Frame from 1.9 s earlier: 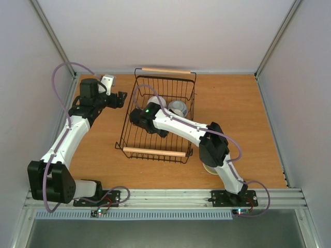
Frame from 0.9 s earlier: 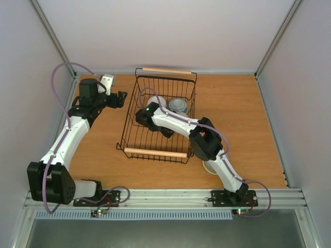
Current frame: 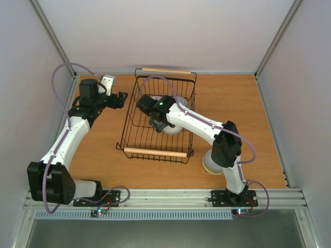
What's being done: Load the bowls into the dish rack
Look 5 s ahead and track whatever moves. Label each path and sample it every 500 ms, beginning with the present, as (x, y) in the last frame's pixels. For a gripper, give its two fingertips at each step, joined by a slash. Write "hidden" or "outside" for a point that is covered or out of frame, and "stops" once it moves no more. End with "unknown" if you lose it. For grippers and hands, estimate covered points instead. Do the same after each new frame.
grey patterned bowl: (216, 161) (216, 161) (216, 161) (216, 161) (216, 161) (215, 160) (213, 143) (191, 114) (163, 101) (148, 104) (142, 109)
robot's left gripper: (112, 89)/(127, 94) (112, 89)/(127, 93) (112, 89)/(127, 94) (113, 89)/(128, 94) (114, 90)/(128, 94) (114, 90)/(128, 94) (114, 90)/(129, 95) (119, 91)/(132, 97) (131, 97)/(141, 104) (135, 101)/(144, 108) (137, 105)/(137, 105)
robot's right gripper: (159, 124)/(170, 108) (183, 112)/(201, 102) (210, 141)/(226, 139) (216, 157)/(230, 157) (219, 161)/(226, 161) (221, 158)/(222, 159) (224, 143)/(224, 143) (204, 104)/(204, 104) (172, 93)/(172, 93) (155, 95)/(155, 95) (148, 101)/(148, 101)

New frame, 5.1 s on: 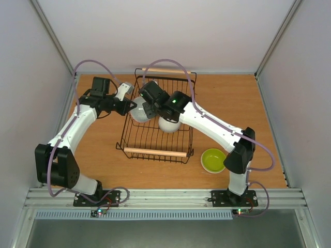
grey patterned bowl: (141, 110) (143, 112) (143, 112) (144, 111) (148, 109) (151, 120) (151, 122) (150, 124) hidden (145, 118) (145, 118)
robot's left gripper: (137, 105)/(137, 105) (140, 106)/(140, 106) (140, 106)/(140, 106) (140, 107)/(140, 108) (121, 94)/(132, 99) (104, 88)/(119, 91) (104, 88)/(118, 91) (103, 88)/(118, 91) (102, 88)/(117, 91) (103, 88)/(117, 91) (105, 89)/(120, 92)
robot's right gripper: (148, 101)/(149, 101) (145, 112)/(159, 100) (141, 120)/(151, 107) (141, 121)/(148, 110) (139, 113)/(149, 103) (145, 122)/(152, 111) (146, 127)/(151, 114) (143, 132)/(149, 115) (144, 131)/(151, 113) (189, 115)/(210, 108) (209, 151)/(220, 151)

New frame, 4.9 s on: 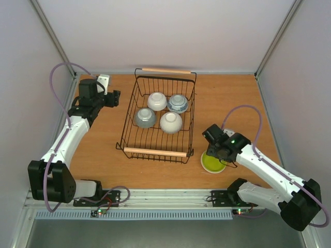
lime green bowl: (214, 161) (217, 162) (217, 162) (217, 162) (211, 151) (202, 133) (192, 114) (162, 104) (147, 102) (141, 107) (143, 109)
robot's left gripper: (105, 89)/(119, 92) (107, 90)/(121, 92) (108, 91)/(122, 94) (109, 91)/(123, 94) (109, 91)/(123, 94) (109, 91)/(123, 94) (112, 91)/(125, 94) (125, 92)/(134, 97) (135, 101)/(143, 107) (135, 103)/(135, 103) (138, 104)/(138, 104)
robot's right gripper: (208, 147)/(221, 147) (210, 158)/(220, 159) (218, 155)/(229, 156) (220, 162)/(229, 163) (222, 162)/(223, 162) (224, 156)/(225, 156) (215, 115)/(215, 115) (172, 97)/(173, 97) (155, 95)/(155, 95) (149, 99)/(150, 99) (152, 110)/(168, 98)

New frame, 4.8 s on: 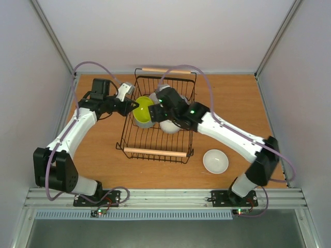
lime green bowl: (143, 110) (144, 109) (145, 110) (148, 112) (163, 122) (172, 130) (172, 134) (172, 135) (171, 138) stops
robot's left gripper: (138, 104)/(138, 104) (138, 104)/(138, 104) (141, 105)/(141, 105) (137, 102)/(142, 107) (123, 95)/(134, 100) stops
robot's right gripper: (148, 108)/(163, 97) (145, 118)/(156, 105) (142, 118)/(151, 105) (146, 116)/(152, 109) (154, 121)/(163, 114) (167, 135)/(174, 126) (169, 140)/(176, 131) (169, 146)/(179, 130) (164, 148)/(174, 131) (183, 123)/(202, 112) (211, 152)/(232, 152)

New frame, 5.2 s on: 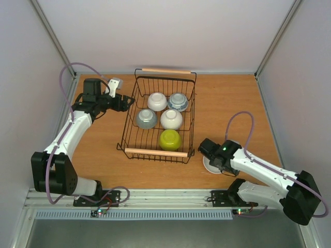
orange bowl with white inside: (216, 162) (214, 161) (218, 154) (207, 125) (170, 107) (152, 107) (145, 111) (147, 115) (147, 114) (149, 116) (151, 116)
robot's left gripper: (122, 95)/(134, 100) (122, 96)/(134, 100) (122, 96)/(134, 100) (125, 97)/(136, 101) (136, 101)/(145, 109) (139, 106)/(147, 114) (139, 107)/(139, 107) (143, 110)/(144, 110) (142, 110)/(143, 110) (144, 112)/(144, 112) (139, 106)/(144, 112)
robot's right gripper: (213, 159)/(231, 160) (218, 163)/(221, 163) (225, 155)/(226, 155) (218, 124)/(219, 124) (180, 100)/(181, 100) (161, 100)/(161, 100) (153, 105)/(153, 104) (147, 114)/(164, 102) (145, 126)/(157, 110) (144, 124)/(153, 111) (146, 122)/(154, 112)

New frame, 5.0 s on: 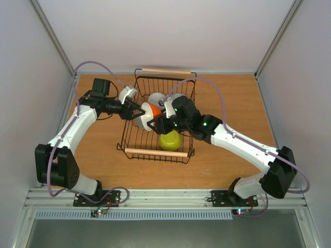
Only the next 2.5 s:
orange bowl with white inside: (151, 116) (152, 125) (152, 130) (145, 135) (144, 137) (145, 138)
robot's left gripper: (140, 106)/(144, 112) (120, 95)/(132, 100) (118, 94)/(131, 98) (117, 94)/(130, 98) (117, 94)/(130, 98) (114, 93)/(127, 97)
robot's right gripper: (146, 122)/(154, 113) (147, 132)/(154, 122) (147, 135)/(152, 125) (145, 142)/(151, 126) (144, 147)/(150, 129) (160, 125)/(173, 109)

